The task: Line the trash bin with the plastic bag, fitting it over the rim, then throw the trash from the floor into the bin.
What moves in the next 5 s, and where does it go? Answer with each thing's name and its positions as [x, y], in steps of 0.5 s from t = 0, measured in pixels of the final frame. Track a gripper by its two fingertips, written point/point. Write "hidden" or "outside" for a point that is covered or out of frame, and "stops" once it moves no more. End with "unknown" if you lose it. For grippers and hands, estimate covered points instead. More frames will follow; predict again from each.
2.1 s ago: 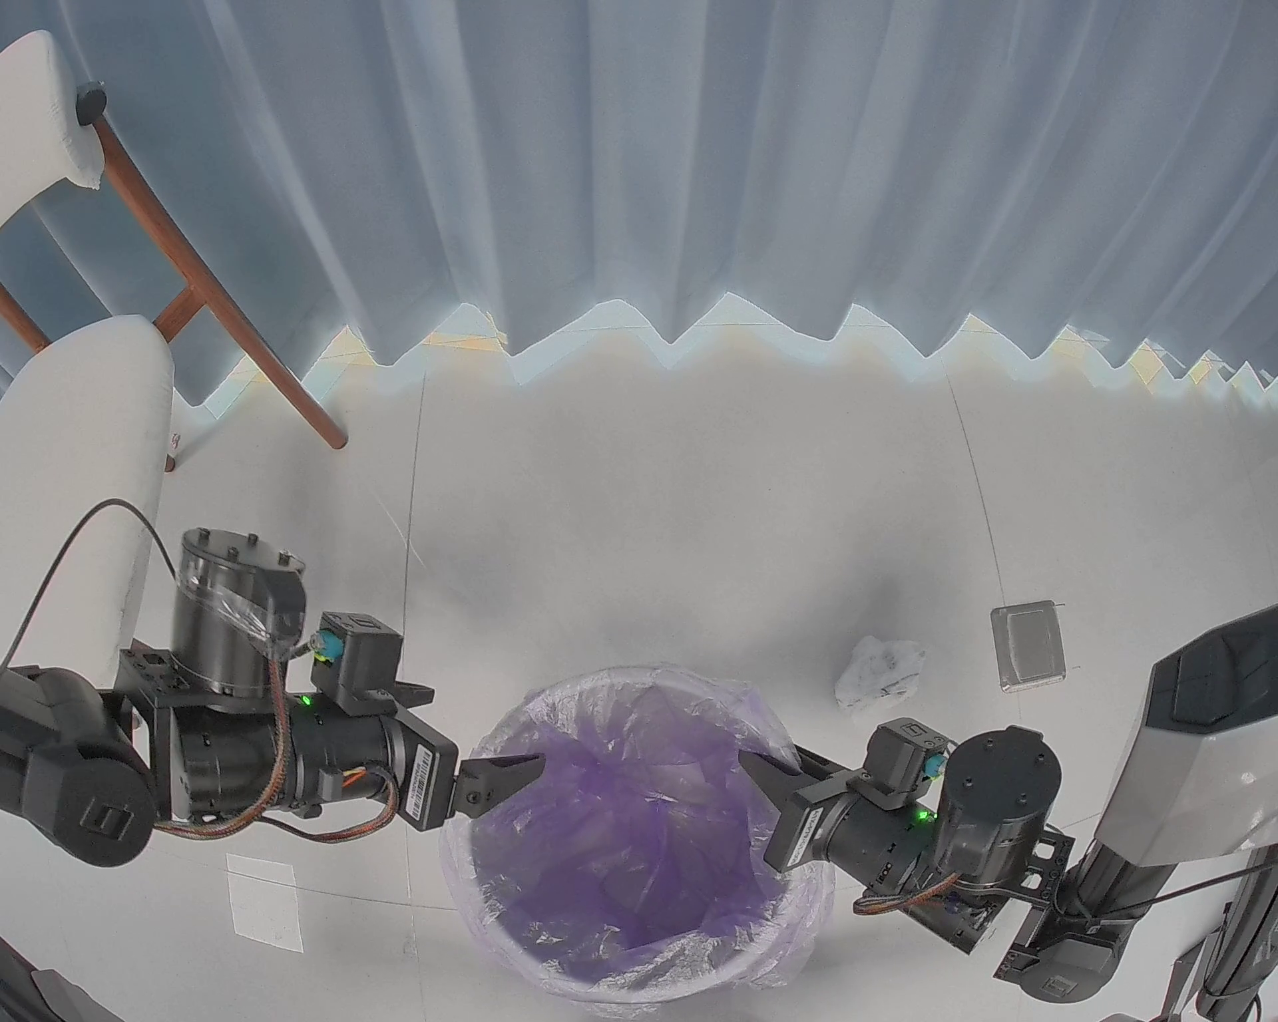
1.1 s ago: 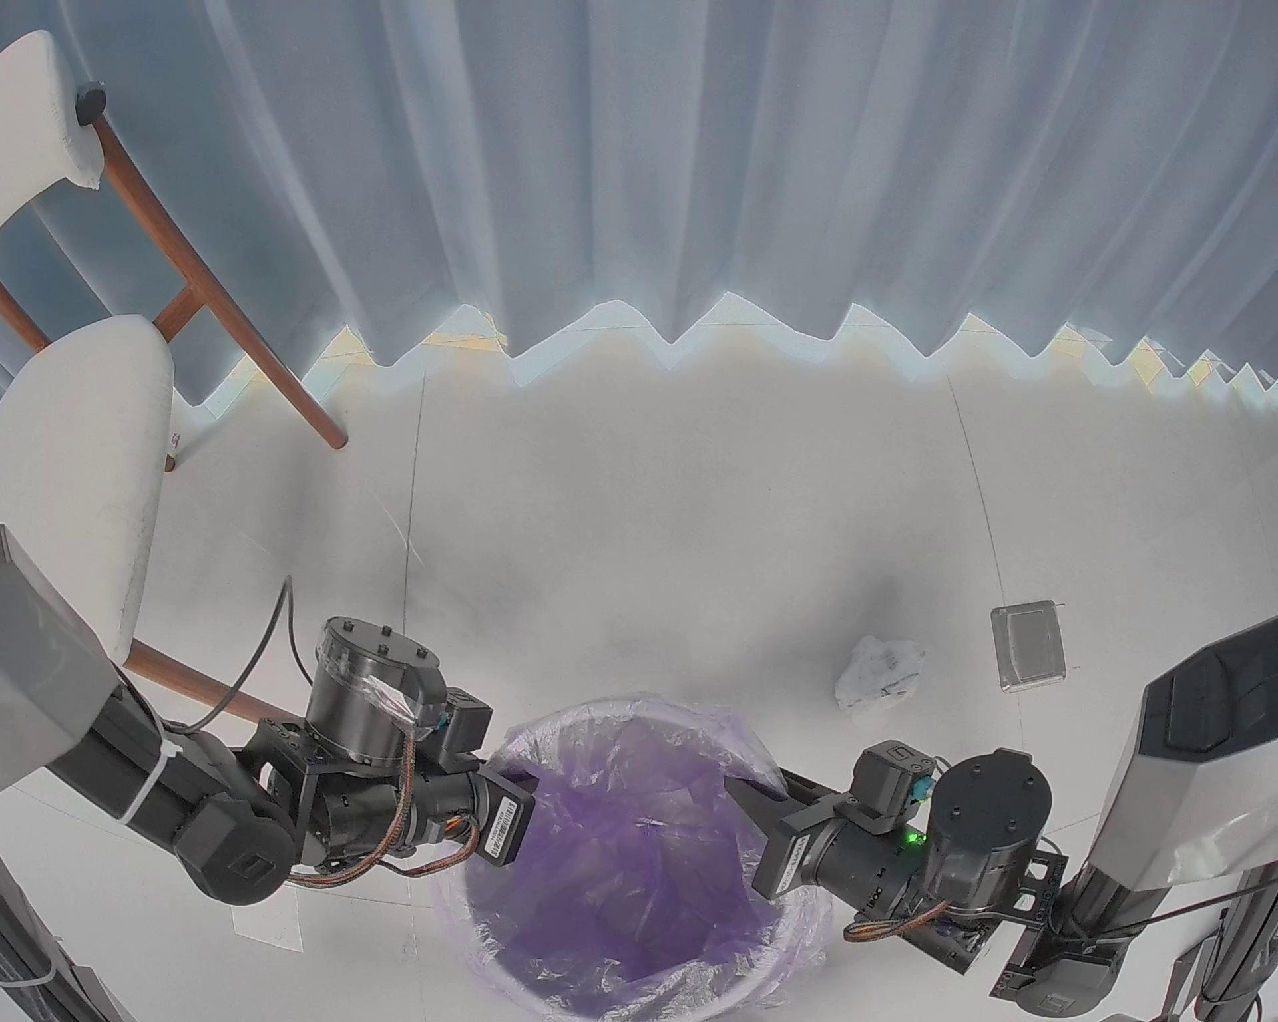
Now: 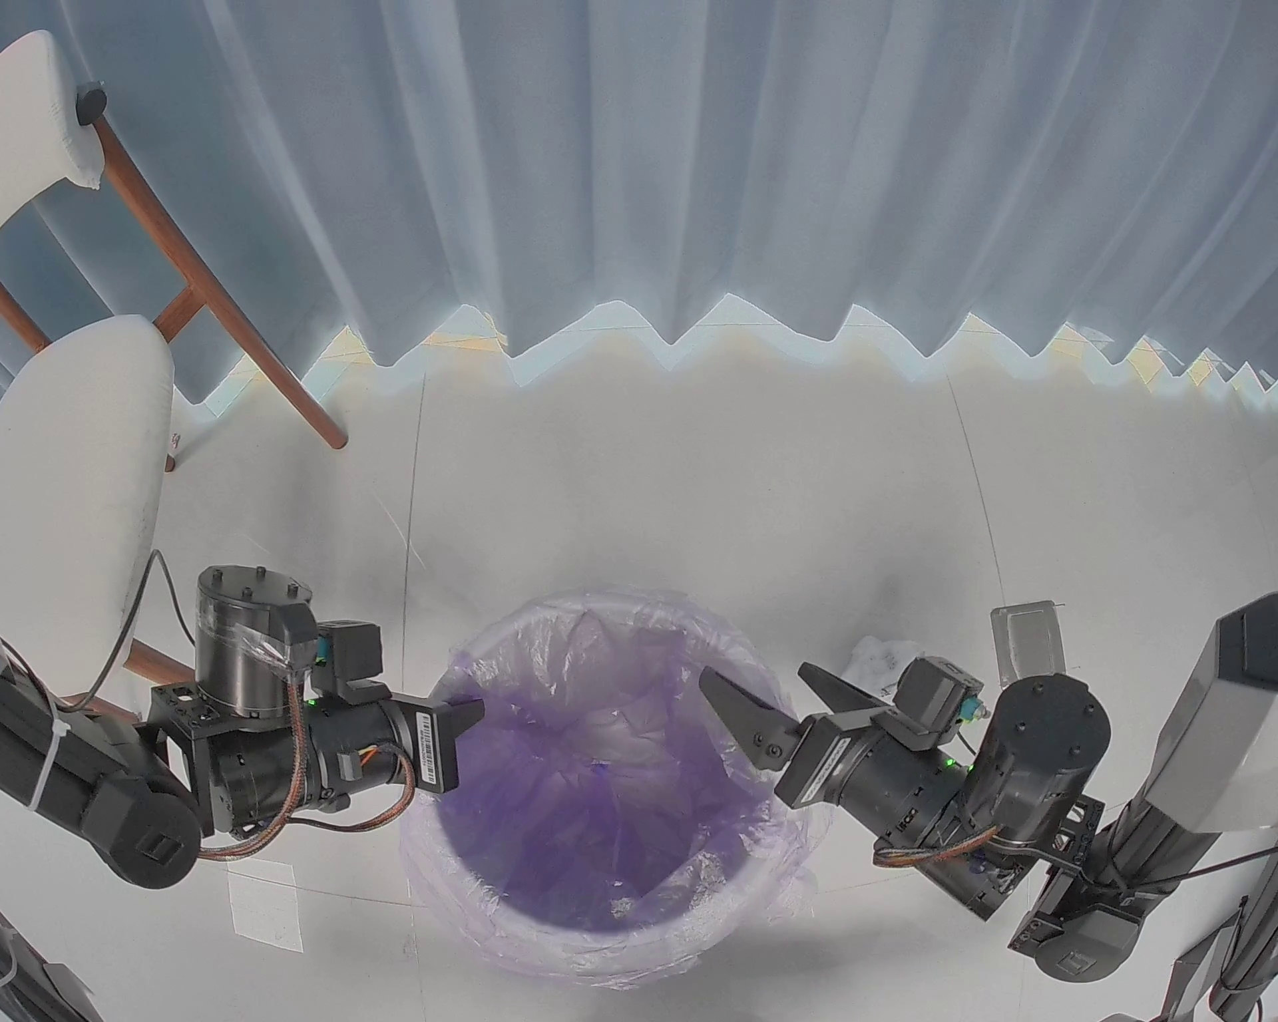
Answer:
white trash bin: [611, 782] [611, 713] [563, 677] [570, 671] [575, 667] [573, 667] [563, 651] [539, 606] [530, 572] [539, 558] [547, 544]
purple plastic bag: [609, 786] [617, 711] [567, 675] [575, 669] [580, 665] [577, 667] [564, 655] [542, 614] [536, 580] [545, 565] [553, 550]
robot's left gripper: [467, 704]/[481, 706] [445, 655]/[458, 654] [404, 617]/[414, 615] [414, 600]/[423, 597] [416, 607]/[426, 604] [415, 602]/[425, 598] [399, 575]/[408, 572] [387, 555]/[396, 551] [368, 489]/[374, 479] [388, 496]/[394, 488] [403, 505]/[409, 496]
robot's right gripper: [712, 679]/[806, 677] [788, 574]/[863, 593] [804, 549]/[864, 585] [756, 573]/[803, 626] [760, 581]/[792, 616] [767, 621]/[770, 623] [788, 623]/[792, 625] [796, 613]/[799, 615] [758, 554]/[789, 626] [737, 531]/[755, 618] [681, 599]/[710, 677]

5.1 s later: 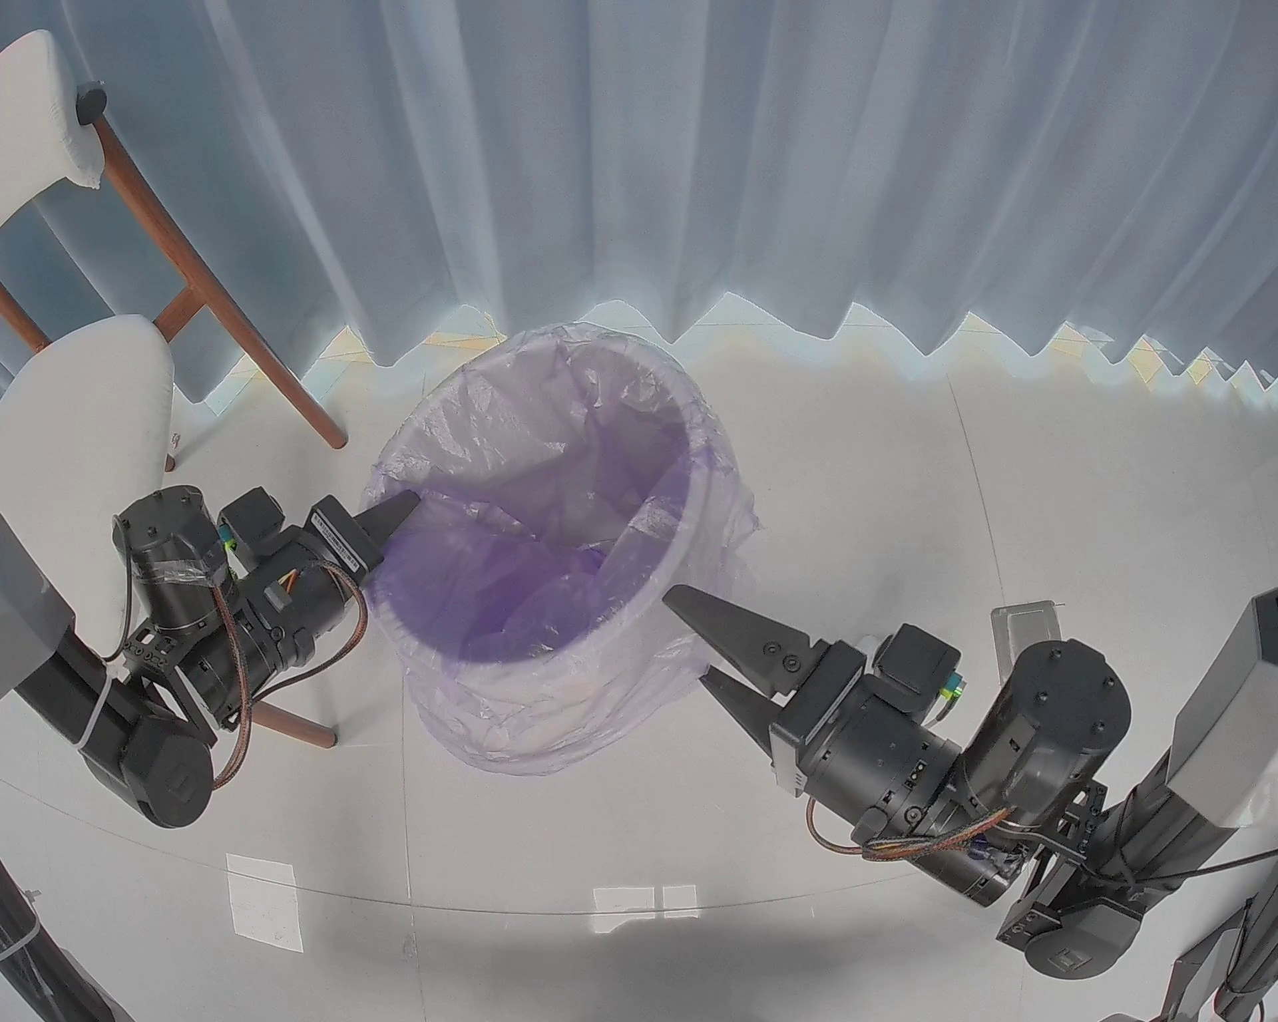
white trash bin: [549, 541] [571, 551] [571, 549] [563, 531] [560, 524] [552, 543] [544, 569] [535, 595] [583, 646] [620, 687] [616, 688]
purple plastic bag: [555, 547] [577, 555] [575, 553] [575, 543] [580, 531] [569, 550] [553, 576] [537, 603] [579, 654] [612, 695] [608, 695]
robot's left gripper: [409, 507]/[414, 498] [426, 514]/[432, 505] [426, 513]/[432, 505] [417, 500]/[423, 491] [413, 505]/[419, 496] [407, 497]/[412, 488] [380, 498]/[387, 490] [402, 557]/[411, 552] [450, 592]/[459, 588] [493, 643]/[504, 641] [496, 645]/[507, 642]
robot's right gripper: [676, 604]/[707, 681] [668, 604]/[700, 680] [687, 646]/[689, 650] [693, 679]/[696, 682] [728, 651]/[731, 654] [714, 662]/[732, 682] [653, 841]/[735, 833] [717, 759]/[795, 764] [819, 656]/[892, 674] [878, 647]/[947, 662] [895, 633]/[967, 645]

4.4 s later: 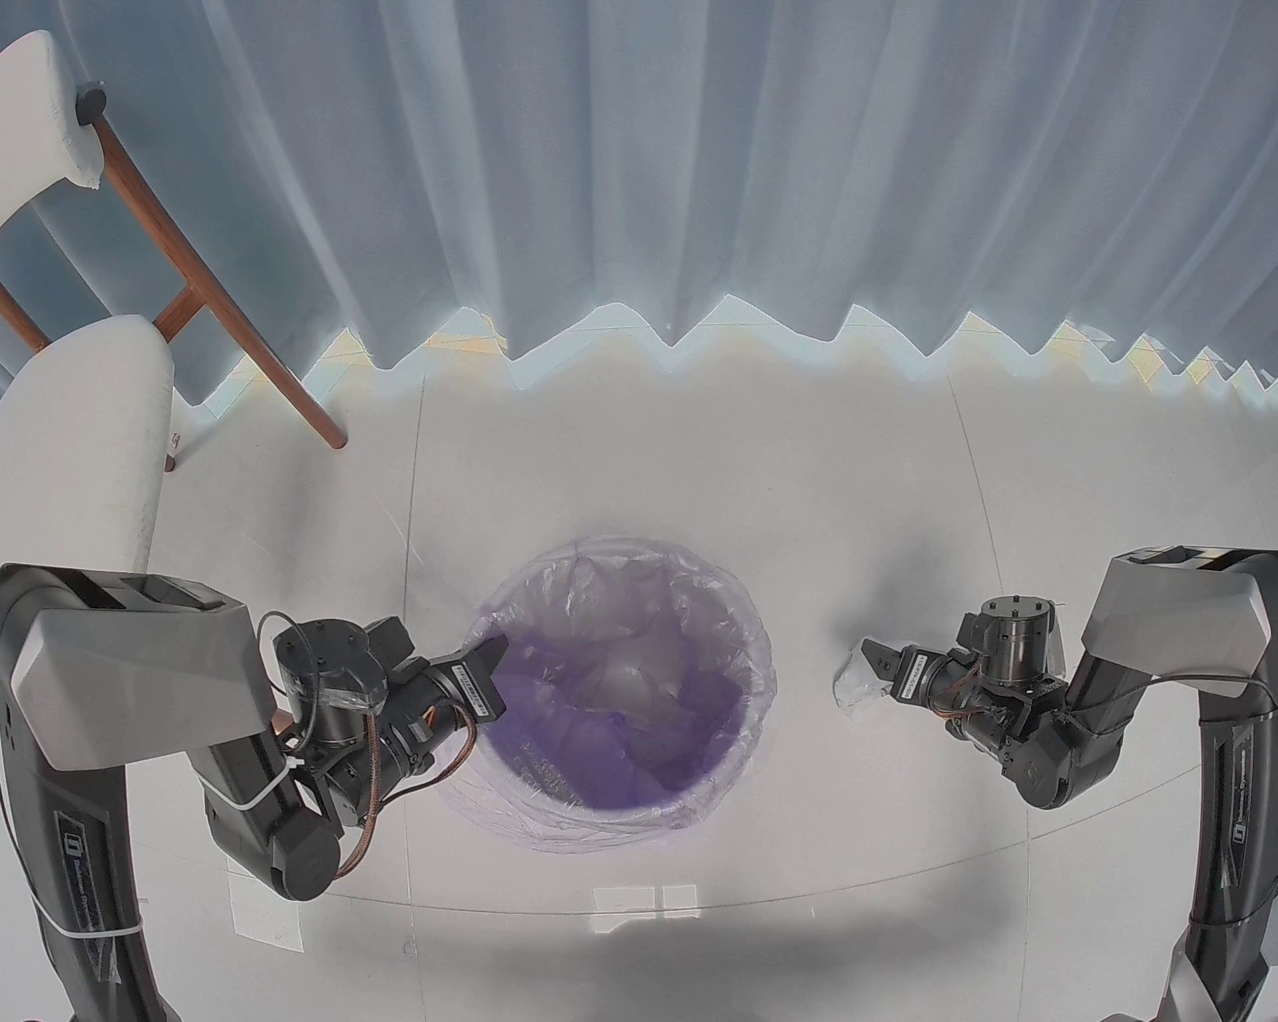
white trash bin: [621, 687] [617, 688] [613, 693] [611, 701] [608, 709] [607, 713] [607, 713] [607, 739] [625, 741] [667, 708] [695, 679]
purple plastic bag: [613, 695] [609, 695] [606, 699] [604, 705] [602, 712] [601, 715] [601, 715] [598, 740] [610, 742] [648, 711] [675, 681]
robot's left gripper: [492, 641]/[503, 638] [495, 642]/[506, 640] [495, 653]/[510, 649] [455, 640]/[535, 620] [404, 562]/[482, 533] [382, 573]/[461, 552] [396, 609]/[478, 599] [403, 619]/[488, 614] [406, 614]/[490, 609] [415, 615]/[487, 597] [394, 638]/[436, 621]
robot's right gripper: [869, 648]/[939, 663] [895, 635]/[966, 646] [895, 628]/[967, 639] [901, 629]/[973, 641] [889, 625]/[962, 635] [771, 732]/[852, 731] [690, 772]/[778, 760] [682, 736]/[741, 731] [727, 711]/[739, 712] [779, 676]/[788, 680] [821, 642]/[830, 648]

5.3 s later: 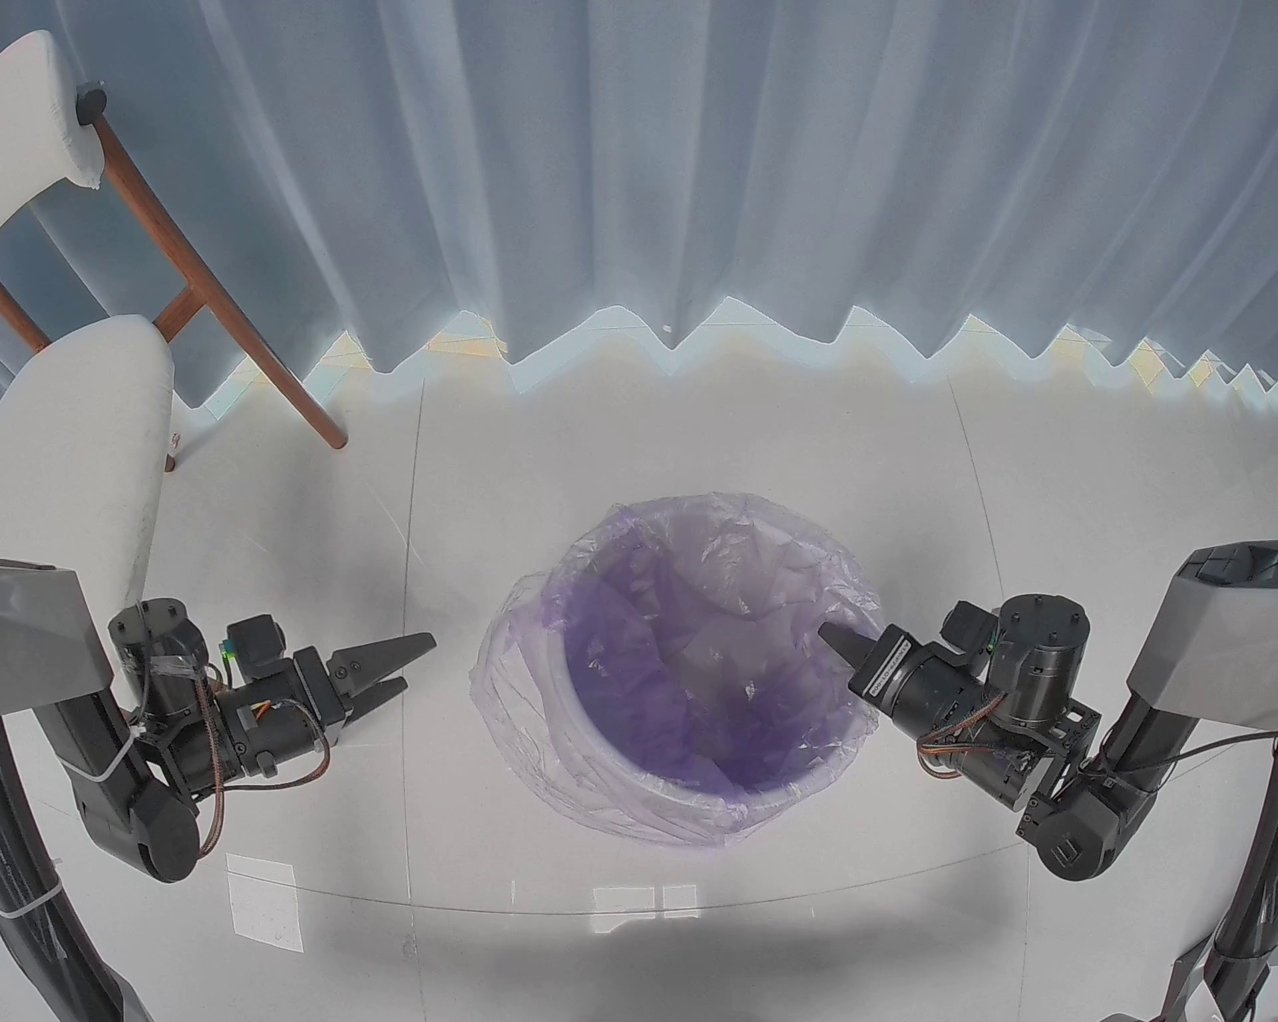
white trash bin: [701, 669] [684, 689] [666, 709] [663, 710] [664, 706] [697, 660] [711, 634] [666, 651] [632, 666] stops
purple plastic bag: [681, 669] [666, 689] [652, 709] [650, 713] [652, 712] [677, 664] [691, 637] [658, 652] [630, 667] stops
robot's left gripper: [403, 680]/[429, 643] [462, 731]/[483, 676] [467, 701]/[477, 660] [476, 702]/[478, 700] [485, 729]/[487, 727] [444, 711]/[471, 659] [356, 570]/[367, 511] [276, 423]/[270, 350] [272, 382]/[265, 297] [278, 387]/[271, 303] [302, 430]/[312, 368]
robot's right gripper: [827, 633]/[835, 639] [799, 653]/[807, 658] [789, 673]/[798, 678] [790, 669]/[798, 675] [792, 660]/[800, 665] [819, 626]/[826, 633] [841, 592]/[847, 599] [782, 611]/[793, 612] [732, 623]/[743, 624] [713, 620]/[785, 638] [752, 612]/[818, 640]

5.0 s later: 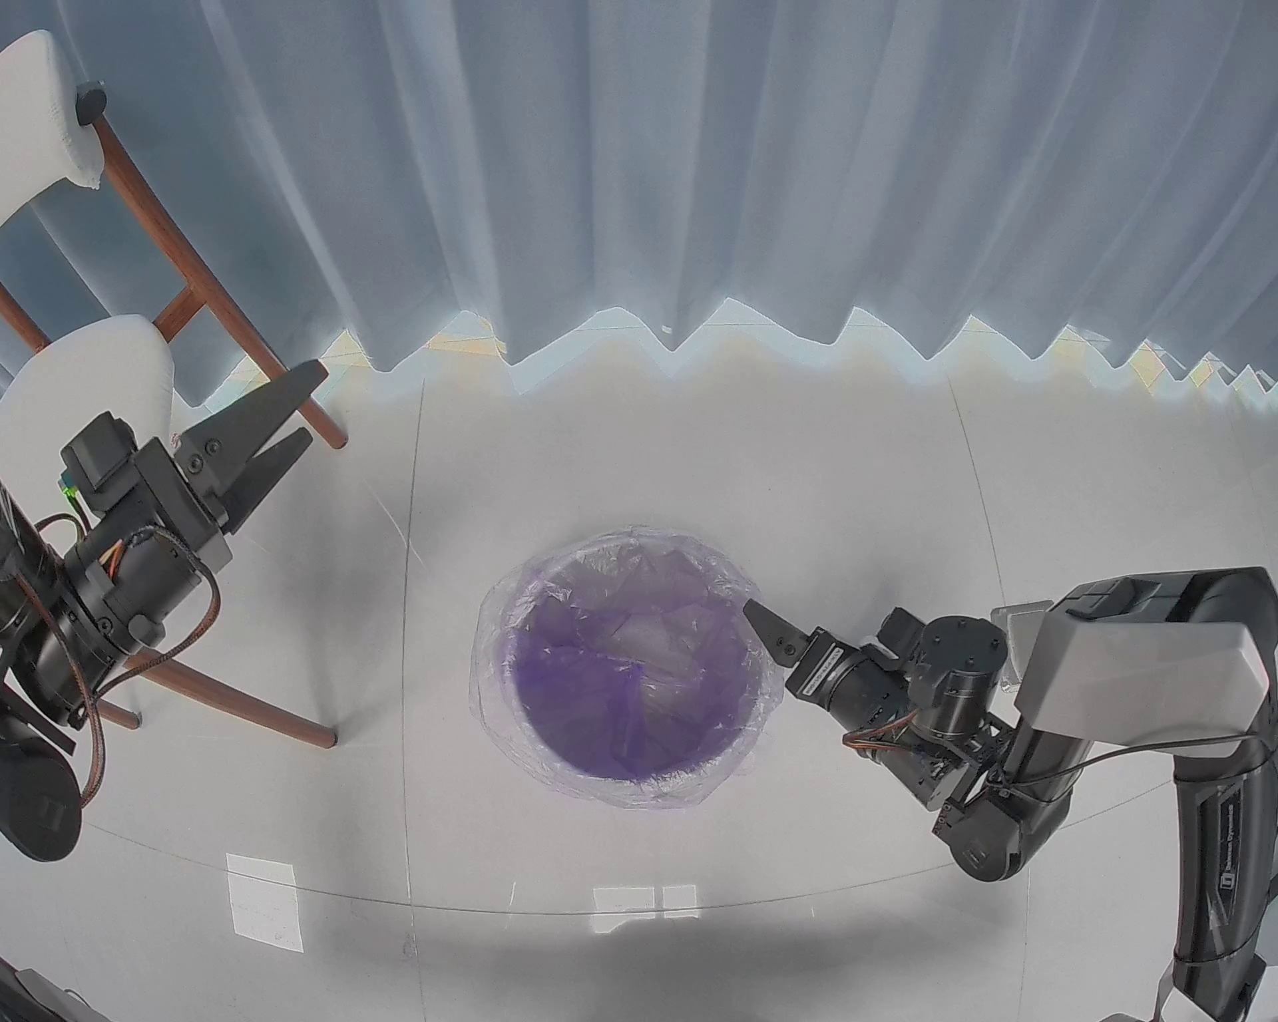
crumpled white paper: [879, 675] [879, 675] [879, 675] [879, 675] [879, 675] [876, 675] [852, 658] [818, 634] [781, 613] [689, 643] [660, 659]
robot's left gripper: [304, 434]/[317, 375] [310, 444]/[331, 391] [268, 410]/[287, 353] [278, 419]/[298, 364] [288, 436]/[311, 382] [293, 443]/[318, 389] [297, 441]/[321, 388] [305, 440]/[337, 400] [305, 439]/[339, 404] [301, 434]/[333, 399] [299, 430]/[331, 396]
robot's right gripper: [754, 610]/[819, 638] [863, 603]/[920, 637] [908, 657]/[969, 674] [879, 682]/[940, 696] [867, 658]/[927, 679] [890, 669]/[901, 673] [902, 649]/[907, 654] [927, 583]/[932, 587] [812, 611]/[818, 612] [696, 649]/[705, 648] [662, 642]/[707, 640]

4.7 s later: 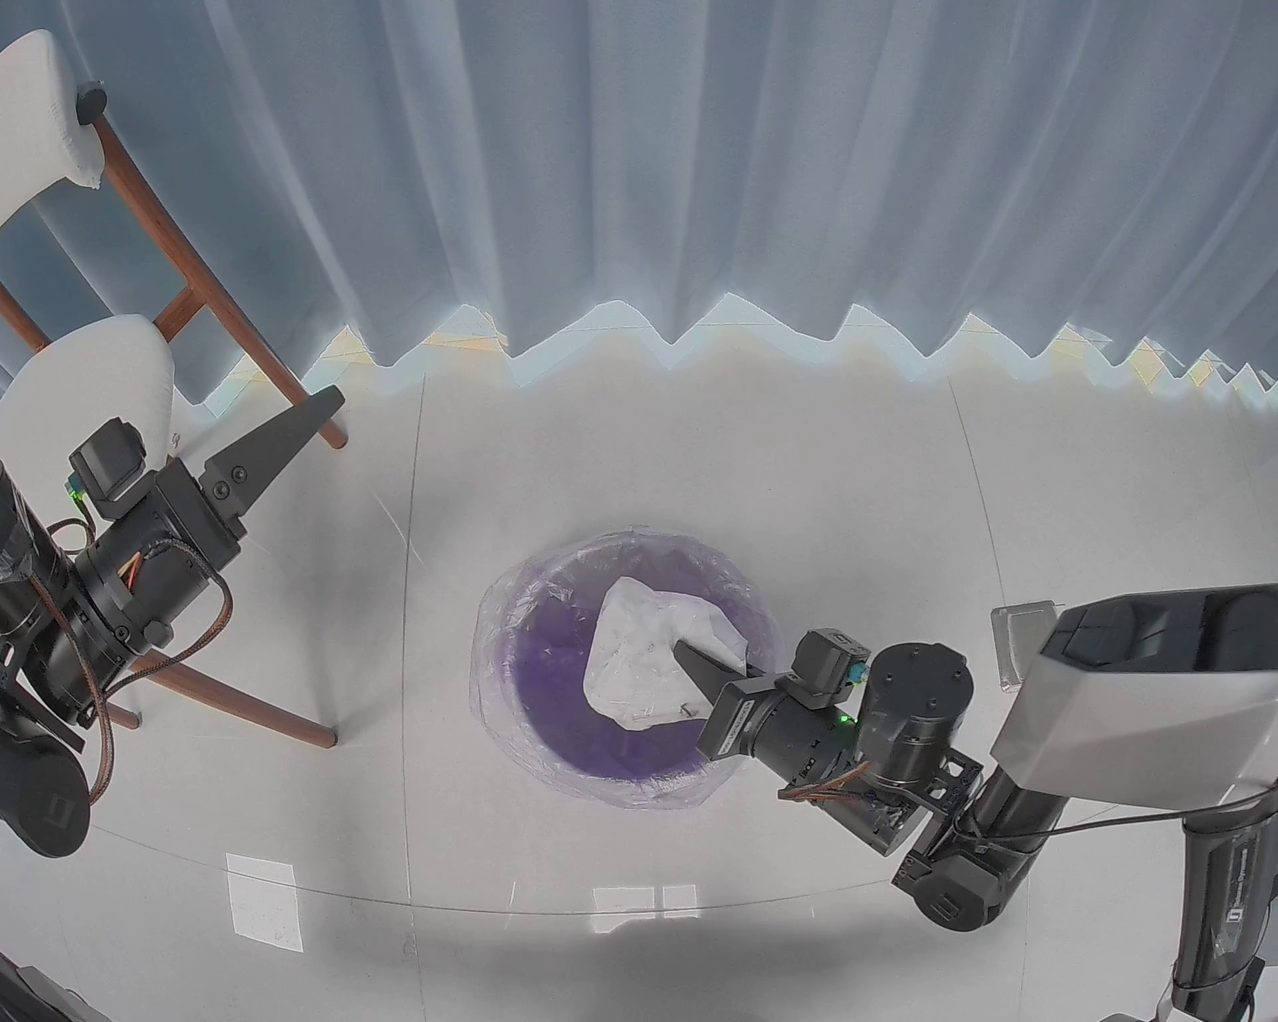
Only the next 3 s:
robot's left gripper: [300, 433]/[332, 398] [299, 430]/[330, 396] [291, 418]/[321, 384] [210, 379]/[210, 364] [19, 585]/outside [74, 830]/[150, 904] [58, 851]/[151, 906]
robot's right gripper: [685, 651]/[693, 650] [643, 637]/[724, 634] [675, 569]/[760, 573] [981, 450]/[1055, 469] [1234, 561]/outside [1199, 831]/[1262, 794] [1201, 857]/[1269, 810]

